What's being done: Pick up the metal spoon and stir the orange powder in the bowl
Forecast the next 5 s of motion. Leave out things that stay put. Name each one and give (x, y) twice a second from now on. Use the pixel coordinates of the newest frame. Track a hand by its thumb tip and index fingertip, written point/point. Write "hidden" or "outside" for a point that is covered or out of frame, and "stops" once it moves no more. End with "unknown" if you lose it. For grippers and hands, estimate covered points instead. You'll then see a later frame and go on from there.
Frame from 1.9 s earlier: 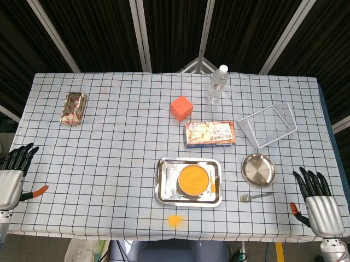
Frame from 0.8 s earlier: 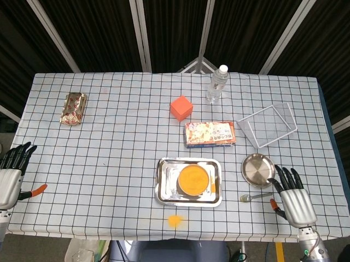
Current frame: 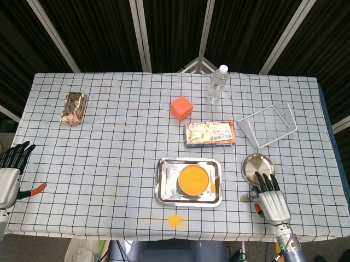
right robot hand: (256, 205)/(254, 187) (258, 203)/(255, 190) (260, 201)/(257, 190) (262, 201)/(258, 190) (263, 202)/(259, 192) (263, 202)/(260, 193) (263, 202)/(259, 193) (263, 202)/(260, 192) stops

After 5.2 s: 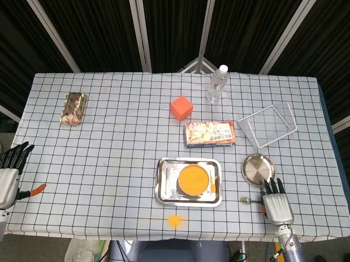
metal spoon: (255, 202) (254, 201) (253, 193) (240, 180) (221, 175) (210, 174) (205, 177) (202, 175) stops
right robot hand: (264, 204)/(262, 194) (264, 203)/(261, 193) (260, 195)/(260, 187) (247, 182)/(247, 174) (229, 177)/(228, 168) (218, 175)/(217, 166) (212, 178)/(210, 169) (209, 178)/(206, 169) (210, 177)/(206, 168) (213, 177)/(210, 167) (213, 176)/(210, 166)

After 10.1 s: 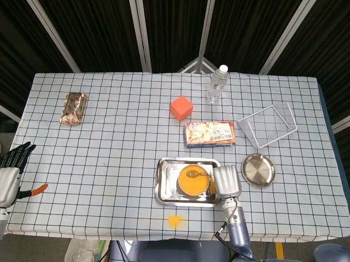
right robot hand: (215, 175)/(214, 170) (215, 175)/(214, 170) (216, 175)/(214, 170) (213, 174)/(212, 169) (209, 172)/(207, 167) (210, 169)/(207, 164) (216, 169)/(213, 164) (215, 172)/(211, 168) (211, 171)/(207, 166) (210, 166)/(207, 161) (211, 170)/(208, 164)

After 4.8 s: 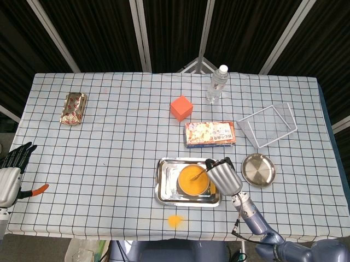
metal spoon: (202, 172) (204, 179) (204, 178) (204, 170) (207, 170) (204, 168) (201, 167) (201, 167) (202, 172) (202, 176) (201, 170)
right robot hand: (211, 167)/(207, 162) (212, 174)/(208, 169) (212, 172)/(208, 167) (213, 165)/(211, 160) (217, 165)/(214, 159) (214, 163)/(211, 157) (211, 162)/(208, 157) (211, 163)/(208, 157) (212, 168)/(209, 163) (212, 171)/(209, 165) (212, 165)/(209, 160)

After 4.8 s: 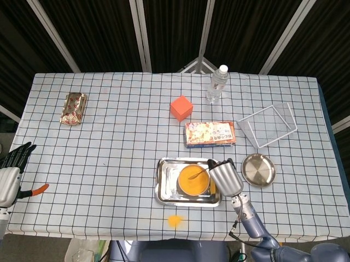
metal spoon: (201, 172) (202, 168) (203, 170) (204, 173) (204, 177) (205, 179) (206, 179) (205, 178) (202, 175) (201, 172) (202, 172)
right robot hand: (212, 166)/(209, 162) (212, 163)/(209, 157) (213, 166)/(210, 161) (214, 169)/(211, 164) (214, 172)/(212, 167) (215, 174)/(213, 169) (216, 174)/(213, 169) (214, 172)/(211, 167) (211, 168)/(208, 163) stops

